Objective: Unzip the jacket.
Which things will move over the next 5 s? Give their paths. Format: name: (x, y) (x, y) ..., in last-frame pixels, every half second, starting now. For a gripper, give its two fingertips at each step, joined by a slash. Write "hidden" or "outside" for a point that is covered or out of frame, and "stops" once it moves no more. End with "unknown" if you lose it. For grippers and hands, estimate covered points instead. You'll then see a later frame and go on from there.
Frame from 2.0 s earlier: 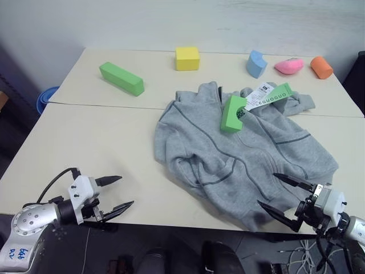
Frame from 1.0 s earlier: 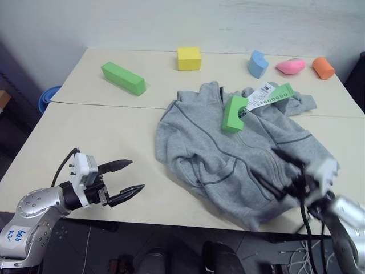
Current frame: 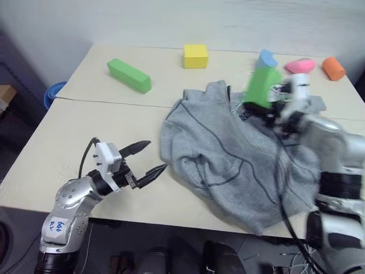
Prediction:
gray zip jacket: (242, 152) (242, 152) (242, 152) (242, 152) (246, 151) (243, 154) (246, 156) (249, 154) (261, 154) (262, 158) (261, 162)
green arch block: (262, 87) hidden (354, 140) (354, 140) (354, 140) (354, 140) (358, 146) (358, 147) (362, 152) (361, 151) (358, 148)
white and green paper tags: (277, 96) (258, 92) (268, 94) (269, 95) (270, 95) (270, 95) (274, 96) (275, 98) (282, 100) (278, 106) (271, 112)
left gripper: (151, 142)/(168, 164) (167, 143)/(180, 168) (157, 152)/(168, 178) (185, 167)/(188, 198) (196, 168)/(194, 181) (180, 179)/(177, 193) (159, 170)/(161, 188) (176, 144)/(173, 168) (200, 139)/(195, 165) (190, 149)/(188, 168) (178, 154)/(176, 174)
right gripper: (259, 98)/(243, 104) outside outside (321, 171)/(315, 200) (301, 188)/(302, 191) (288, 168)/(282, 181) (232, 185)/(220, 207) (234, 192)/(229, 201) (274, 201)/(271, 205) (293, 202)/(290, 206) (311, 200)/(309, 205)

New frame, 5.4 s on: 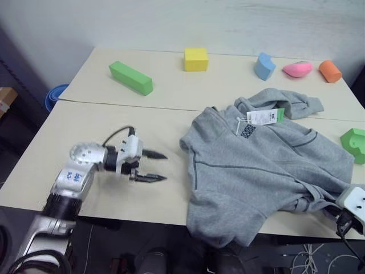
gray zip jacket: (261, 166) (258, 167) (253, 169) (248, 172) (249, 178) stops
green arch block: (356, 146) (353, 144) (348, 141) (351, 142) stops
white and green paper tags: (265, 116) (257, 119) (245, 122) (233, 129) (227, 132) (227, 132) (229, 131) (227, 130) (236, 123) (261, 111) (310, 127)
left gripper: (168, 158)/(167, 178) (170, 159)/(169, 174) (171, 174)/(170, 182) (168, 194)/(167, 199) (159, 181)/(158, 199) (179, 153)/(178, 181) (195, 148)/(194, 177) (196, 150)/(198, 176) (196, 149)/(199, 175) (199, 151)/(203, 176) (197, 155)/(200, 181)
right gripper: (325, 199)/(323, 205) (324, 198)/(322, 204) (322, 196)/(320, 202) (321, 191)/(319, 197) (320, 188)/(308, 208) (275, 139)/(259, 154) (238, 126)/(226, 132) (218, 125)/(215, 128) (227, 125)/(226, 127) (256, 108)/(255, 110) (313, 116)/(312, 119)

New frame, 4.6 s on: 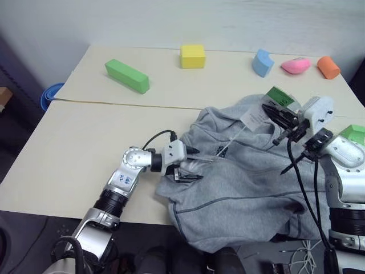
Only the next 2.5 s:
gray zip jacket: (251, 178) (250, 179) (244, 177) (238, 176) (232, 176) (226, 175)
green arch block: (354, 142) (350, 143) (331, 137) (326, 135) (322, 134) (323, 132)
white and green paper tags: (267, 108) (321, 131) hidden hidden hidden hidden
left gripper: (200, 151)/(204, 177) (196, 156)/(200, 182) (184, 159)/(188, 183) (177, 157)/(181, 181) (170, 155)/(175, 178) (164, 156)/(170, 179)
right gripper: (263, 104)/(262, 106) (325, 119)/(324, 122) outside outside outside outside

